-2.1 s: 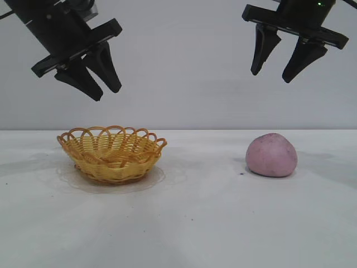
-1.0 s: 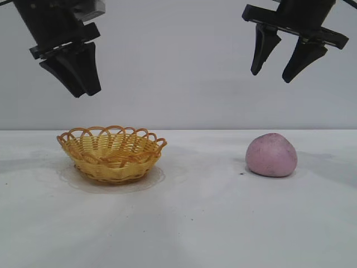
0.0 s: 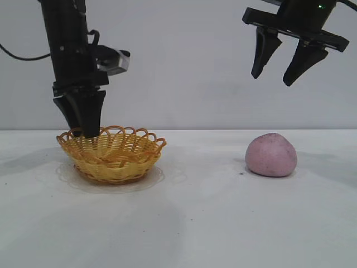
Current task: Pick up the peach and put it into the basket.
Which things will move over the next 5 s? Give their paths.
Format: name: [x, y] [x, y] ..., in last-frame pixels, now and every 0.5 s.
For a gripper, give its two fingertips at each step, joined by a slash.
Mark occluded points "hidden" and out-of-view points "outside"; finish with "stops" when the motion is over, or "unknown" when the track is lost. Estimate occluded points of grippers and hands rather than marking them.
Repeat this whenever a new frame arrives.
yellow wicker basket: [112, 155] [113, 153] [139, 126] [150, 98] [164, 121] [170, 137] [173, 144] [174, 153] stops
robot's left gripper: [85, 140]/[92, 140] [88, 151]/[90, 151] [104, 109]/[104, 109] [102, 93]/[102, 93] [112, 130]/[112, 130] [124, 147]/[124, 147] [119, 152]/[134, 142] [105, 127]/[120, 121] [42, 106]/[58, 107] outside outside

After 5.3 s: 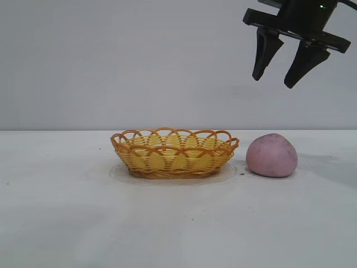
pink peach: [272, 156] [272, 156] [272, 156] [272, 156] [272, 156] [272, 156] [272, 157] [273, 158] [275, 160] [279, 147] [255, 115]
robot's right gripper: [258, 83]/[281, 89] [259, 85]/[282, 92] [262, 83]/[286, 89] [266, 70]/[289, 76] [273, 71]/[297, 76] [273, 73]/[294, 76] [269, 109]/[290, 110] [271, 142]/[286, 144] [275, 162]/[287, 163] [288, 156]/[288, 156] [258, 91]/[258, 91]

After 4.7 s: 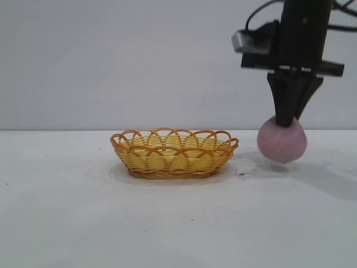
pink peach: [282, 139] [240, 101] [184, 115] [189, 145] stops
robot's right gripper: [285, 131]/[285, 131] [235, 88]/[235, 88] [183, 110]/[183, 110] [173, 116]/[193, 119] [229, 85]/[248, 87] [315, 85]/[336, 88] outside outside outside stops

